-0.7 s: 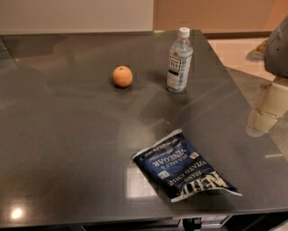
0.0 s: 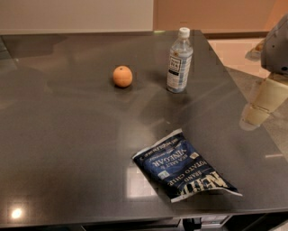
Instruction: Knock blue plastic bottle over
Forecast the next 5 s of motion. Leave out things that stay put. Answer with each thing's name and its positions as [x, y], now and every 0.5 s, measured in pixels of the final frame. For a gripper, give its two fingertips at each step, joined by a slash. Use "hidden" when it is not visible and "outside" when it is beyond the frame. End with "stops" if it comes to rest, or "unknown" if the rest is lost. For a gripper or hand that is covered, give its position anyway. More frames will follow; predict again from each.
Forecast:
robot gripper with beige fingers: [247, 125]/[249, 56] [230, 110]/[241, 51] [214, 96]/[234, 46] [199, 82]/[226, 41] [191, 76]/[218, 41] [185, 71]/[211, 40] [178, 67]/[202, 38] [174, 66]/[195, 41] [173, 63]/[186, 46] [175, 60]/[180, 49] [178, 58]/[183, 46]

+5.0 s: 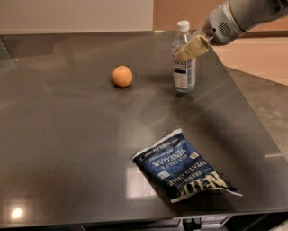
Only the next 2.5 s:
clear plastic bottle with blue label: [184, 60] [187, 69] [189, 78] [184, 94] [178, 109] [174, 120]
robot gripper with beige fingers: [178, 58]/[183, 46] [180, 68]/[183, 55] [181, 78]/[184, 63] [177, 88]/[176, 62] [172, 98]/[168, 62] [169, 105]/[163, 61]

